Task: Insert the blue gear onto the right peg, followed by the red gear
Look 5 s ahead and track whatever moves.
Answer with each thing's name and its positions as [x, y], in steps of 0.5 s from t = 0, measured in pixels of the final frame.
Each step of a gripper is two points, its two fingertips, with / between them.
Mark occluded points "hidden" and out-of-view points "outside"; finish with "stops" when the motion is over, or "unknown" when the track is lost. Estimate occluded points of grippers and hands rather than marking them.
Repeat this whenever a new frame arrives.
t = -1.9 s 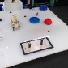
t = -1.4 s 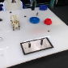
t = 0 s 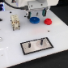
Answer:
blue gear: [35, 20] [35, 20] [35, 20] [35, 20] [36, 19] [37, 19] [40, 20] [44, 22] [45, 26] [44, 32] [43, 36]
robot gripper: [29, 18]/[44, 16] [29, 20]/[43, 18] [28, 21]/[42, 19] [29, 22]/[40, 20] [31, 21]/[40, 19] [32, 20]/[42, 18] [34, 21]/[46, 19] [37, 24]/[49, 21] [38, 29]/[51, 26] [37, 34]/[50, 31] [37, 38]/[50, 35]

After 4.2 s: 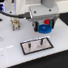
blue gear: [45, 29] [44, 34] [43, 38] [42, 43] [42, 43] stops
robot gripper: [38, 31]/[51, 28] [37, 35]/[50, 32] [36, 39]/[49, 37] [36, 43]/[48, 41] [35, 42]/[52, 39] [36, 35]/[56, 32] [42, 27]/[59, 24] [44, 21]/[60, 19] [42, 21]/[57, 19] [39, 22]/[53, 20] [40, 23]/[53, 21]

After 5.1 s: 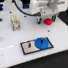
red gear: [48, 22] [49, 21] [50, 20] [51, 19] [51, 19] [50, 21] [48, 26] [46, 30] [45, 34] [44, 37] [43, 39]
robot gripper: [40, 24]/[54, 21] [43, 23]/[52, 21] [45, 22]/[53, 20] [47, 21]/[54, 19] [47, 21]/[55, 19] [45, 23]/[54, 21] [42, 28]/[52, 25] [41, 32]/[51, 30] [39, 35]/[50, 33] [38, 38]/[49, 36] [37, 40]/[48, 38]

